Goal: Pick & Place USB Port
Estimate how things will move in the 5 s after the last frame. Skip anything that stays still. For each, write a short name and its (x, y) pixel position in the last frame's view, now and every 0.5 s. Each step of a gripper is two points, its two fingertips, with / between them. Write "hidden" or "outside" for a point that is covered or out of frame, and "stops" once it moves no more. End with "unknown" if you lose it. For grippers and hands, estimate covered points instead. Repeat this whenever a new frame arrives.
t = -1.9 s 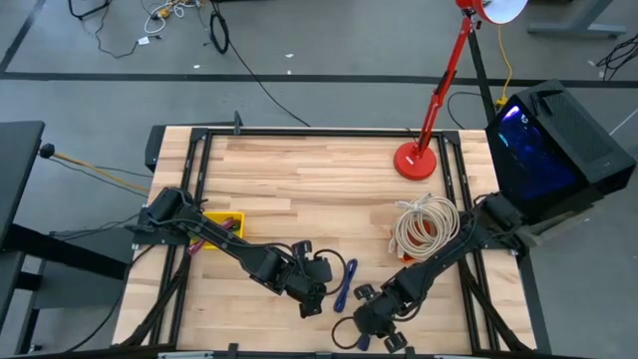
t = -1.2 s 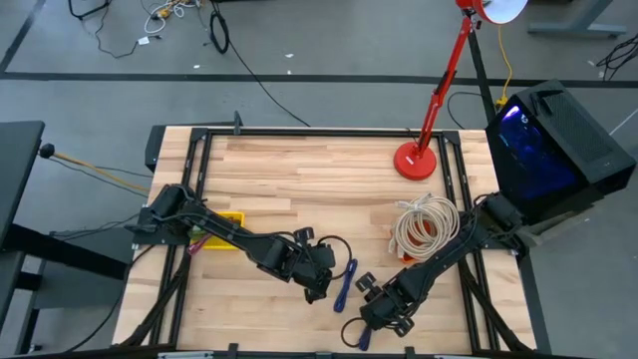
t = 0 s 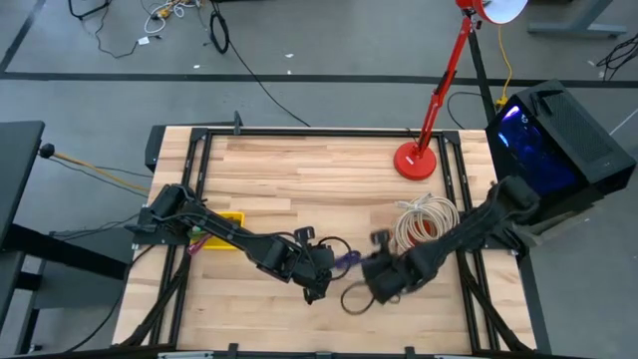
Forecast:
purple bundled USB cable: (360, 260) (375, 227) (379, 224) (384, 226) (386, 230) (379, 226) (360, 219) (307, 220) (254, 221) (222, 219) (214, 217)
robot's left gripper: (325, 259)/(326, 264) (356, 246)/(357, 252) (380, 231)/(382, 238) (380, 224)/(382, 231) (384, 228)/(386, 235) (386, 231)/(386, 232) (370, 213)/(371, 214) (285, 199)/(285, 200) (253, 212)/(253, 213) (236, 213)/(237, 213) (223, 214)/(224, 214)
robot's right gripper: (369, 260)/(368, 260) (381, 224)/(381, 224) (386, 232)/(386, 232) (390, 227)/(390, 227) (388, 233)/(388, 233) (386, 235)/(386, 235) (387, 235)/(389, 225) (397, 234)/(399, 225) (400, 244)/(401, 237) (399, 247)/(399, 241) (398, 249)/(398, 243)

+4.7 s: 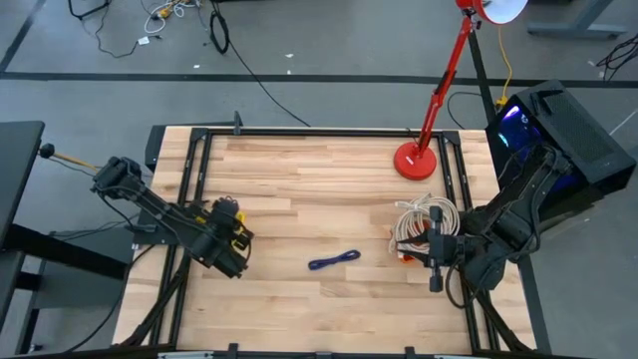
purple bundled USB cable: (215, 217) (214, 217) (215, 217) (217, 217) (220, 217) (224, 217) (232, 217) stops
robot's left gripper: (231, 212)/(232, 213) (224, 213)/(224, 214) (223, 214)/(223, 215) (221, 216)/(223, 216) (229, 219)/(232, 220) (227, 218)/(236, 221) (232, 211)/(243, 216) (231, 211)/(242, 216) (294, 241)/(300, 251) (314, 248)/(318, 258) (319, 247)/(321, 257)
robot's right gripper: (398, 250)/(398, 243) (398, 249)/(398, 243) (398, 249)/(398, 243) (398, 250)/(398, 243) (398, 250)/(398, 243) (398, 250)/(398, 243) (398, 250)/(398, 243) (398, 250)/(398, 243) (397, 249)/(397, 243) (380, 283)/(379, 276) (374, 308)/(373, 301)

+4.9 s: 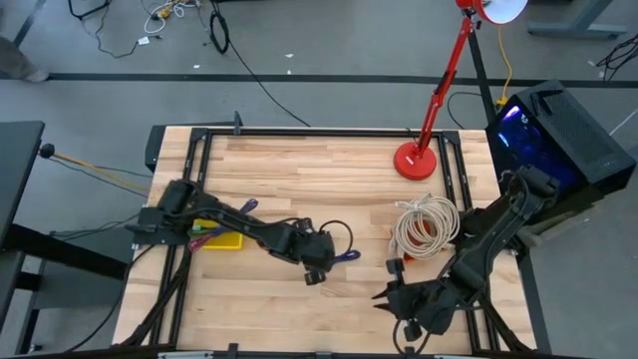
blue bundled USB cable: (334, 260) (334, 260) (334, 260) (335, 257) (336, 256) (336, 257) (337, 254) (299, 231) (267, 221) (239, 226) (219, 227)
robot's left gripper: (319, 246)/(321, 256) (319, 251)/(322, 260) (318, 253)/(320, 263) (322, 252)/(324, 262) (323, 257)/(325, 266) (322, 256)/(325, 265) (322, 256)/(323, 257) (305, 242)/(305, 243) (252, 232)/(253, 233) (220, 239)/(221, 240) (205, 237)/(206, 237)

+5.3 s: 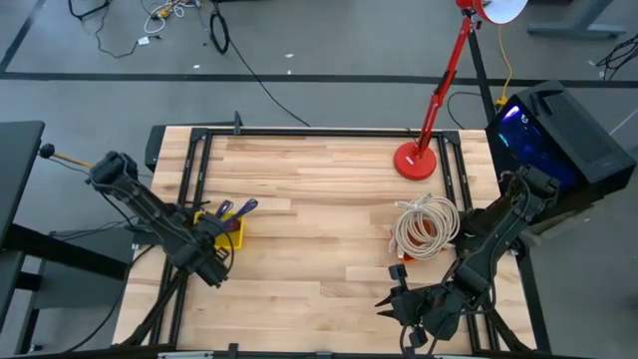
robot's left gripper: (201, 235)/(202, 235) (201, 237)/(203, 238) (202, 239)/(207, 243) (210, 237)/(219, 243) (253, 208)/(261, 219) (234, 197)/(240, 206) (223, 177)/(229, 186) (219, 174)/(225, 182) (222, 177)/(227, 184) (227, 183)/(232, 190) (227, 183)/(233, 189)
robot's right gripper: (378, 313)/(376, 307) (378, 313)/(376, 307) (378, 313)/(376, 307) (378, 313)/(376, 307) (391, 279)/(390, 272) (437, 215)/(437, 214) (449, 194)/(449, 193) (456, 187)/(456, 187) (429, 224)/(429, 224) (422, 231)/(422, 230) (416, 211)/(416, 211)

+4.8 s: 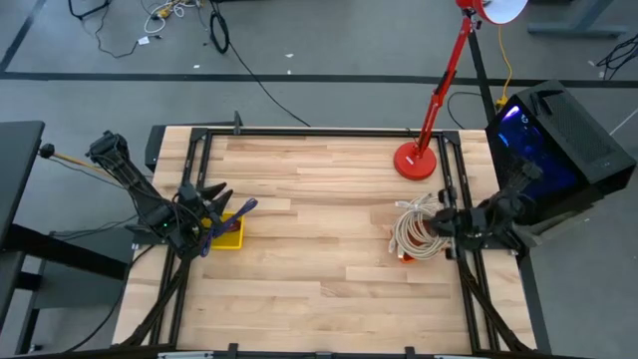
purple bundled USB cable: (233, 217) (233, 217) (233, 217) (233, 217) (233, 217) (234, 222) (238, 214) (240, 212) (240, 206) stops
blue bundled USB cable: (211, 230) (211, 230) (211, 230) (211, 230) (211, 230) (210, 234) (219, 221) (236, 218) (242, 216) stops
robot's left gripper: (227, 184)/(233, 191) (226, 180)/(232, 185) (225, 178)/(229, 181) (216, 165)/(217, 165) (232, 183)/(234, 183) (241, 214)/(242, 215) (248, 208)/(249, 208) (244, 181)/(244, 180) stops
robot's right gripper: (422, 225)/(422, 224) (407, 207)/(407, 207) (403, 194)/(403, 193) (393, 199)/(393, 199) (391, 190)/(391, 190) (393, 188)/(393, 188) (416, 175)/(416, 175) stops

